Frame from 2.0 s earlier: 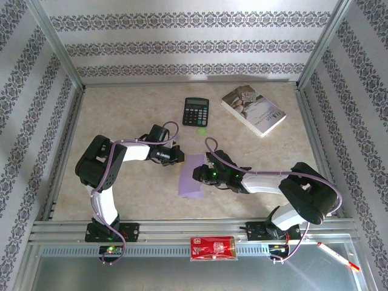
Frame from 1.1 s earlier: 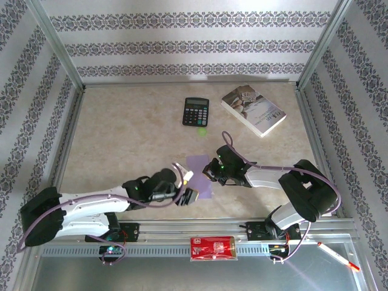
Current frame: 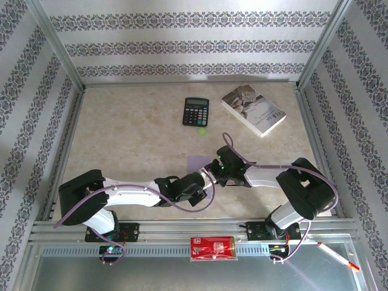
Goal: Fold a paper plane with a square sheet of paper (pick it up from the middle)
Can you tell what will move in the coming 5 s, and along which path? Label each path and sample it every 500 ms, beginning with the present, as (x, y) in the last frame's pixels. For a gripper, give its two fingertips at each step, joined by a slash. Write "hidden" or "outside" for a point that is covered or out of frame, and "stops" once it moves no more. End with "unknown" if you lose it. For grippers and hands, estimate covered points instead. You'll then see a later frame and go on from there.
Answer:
robot's left gripper: (204, 188)/(204, 188) (198, 183)/(198, 183) (196, 179)/(196, 179) (192, 176)/(192, 176) stops
robot's right gripper: (203, 173)/(205, 176) (206, 161)/(208, 163) (200, 163)/(201, 164) (200, 164)/(201, 164) (201, 164)/(202, 164) (200, 164)/(201, 164) (200, 164)/(201, 164) (200, 164)/(201, 164) (200, 164)/(201, 164) (201, 162)/(204, 163) (198, 185)/(198, 185)

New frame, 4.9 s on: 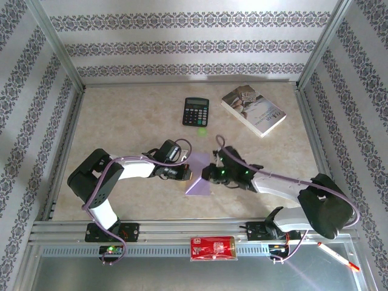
robot's right gripper: (202, 175)/(202, 175) (190, 188)/(190, 188) (188, 186)/(188, 186) (188, 186)/(188, 186) (189, 188)/(189, 188) (189, 190)/(189, 190) (189, 192)/(189, 192) (193, 181)/(193, 181) (198, 176)/(198, 176) (201, 178)/(201, 178) (201, 178)/(201, 178)

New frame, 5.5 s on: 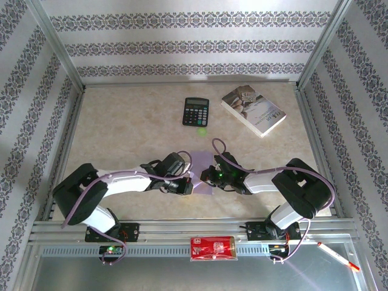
robot's right gripper: (201, 178)/(201, 178) (201, 178)/(201, 178) (201, 178)/(201, 178) (201, 178)/(201, 178) (201, 179)/(201, 179) (201, 179)/(201, 179) (201, 179)/(201, 179) (199, 178)/(200, 179) (196, 185)/(197, 185) (196, 184)/(197, 185) (204, 176)/(205, 177)

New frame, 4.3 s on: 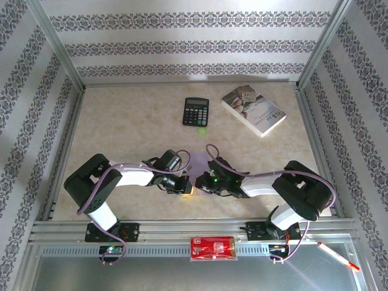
robot's left gripper: (191, 193)/(191, 193) (191, 193)/(191, 193) (191, 193)/(191, 193) (191, 193)/(191, 193) (190, 193)/(190, 193) (190, 193)/(190, 193) (190, 193)/(190, 193) (188, 183)/(193, 183) (188, 174)/(190, 173) (190, 178)/(190, 178) (190, 178)/(190, 178)
robot's right gripper: (195, 185)/(196, 186) (200, 179)/(201, 180) (209, 173)/(209, 174) (203, 178)/(203, 178) (194, 183)/(195, 183) (195, 182)/(195, 182) (208, 170)/(208, 171) (205, 168)/(207, 169) (208, 184)/(214, 186) (206, 193)/(211, 195) (206, 193)/(210, 195)

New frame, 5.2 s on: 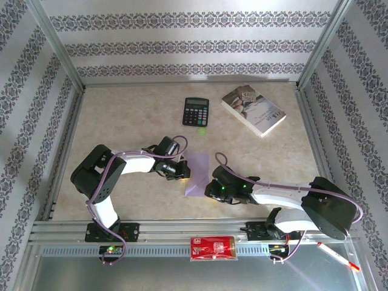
purple sheet of paper: (197, 175) (197, 175) (197, 175) (198, 175) (198, 175) (198, 175) (198, 174) (198, 174) (198, 175) (212, 163) (227, 151)
robot's left gripper: (190, 178)/(190, 178) (190, 178)/(190, 178) (190, 178)/(190, 178) (191, 178)/(191, 178) (191, 178)/(191, 178) (191, 178)/(191, 178) (191, 178)/(191, 178) (191, 178)/(191, 178) (191, 178)/(191, 178) (191, 178)/(191, 178) (188, 169)/(194, 165)
robot's right gripper: (206, 193)/(210, 195) (206, 193)/(209, 194) (205, 192)/(208, 194) (199, 181)/(202, 182) (202, 184)/(207, 186) (203, 191)/(209, 193) (196, 187)/(202, 189) (196, 183)/(203, 185) (204, 185)/(207, 186) (203, 186)/(204, 187) (223, 170)/(223, 170)

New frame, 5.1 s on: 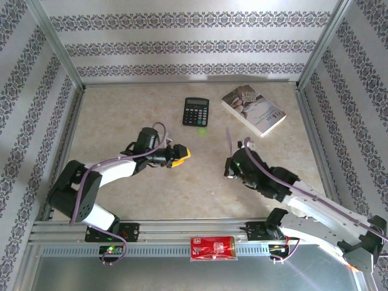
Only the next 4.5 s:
purple sheet of paper: (230, 149) (209, 177) (196, 180) (197, 179) stops
robot's left gripper: (184, 160)/(190, 155) (166, 154)/(174, 149) (183, 163)/(186, 160) (194, 166)/(197, 164) stops
robot's right gripper: (228, 163)/(228, 163) (204, 187)/(204, 187) (190, 194)/(190, 194) (191, 193)/(194, 192) (193, 192)/(195, 191) (200, 184)/(200, 184) (204, 184)/(204, 184) stops

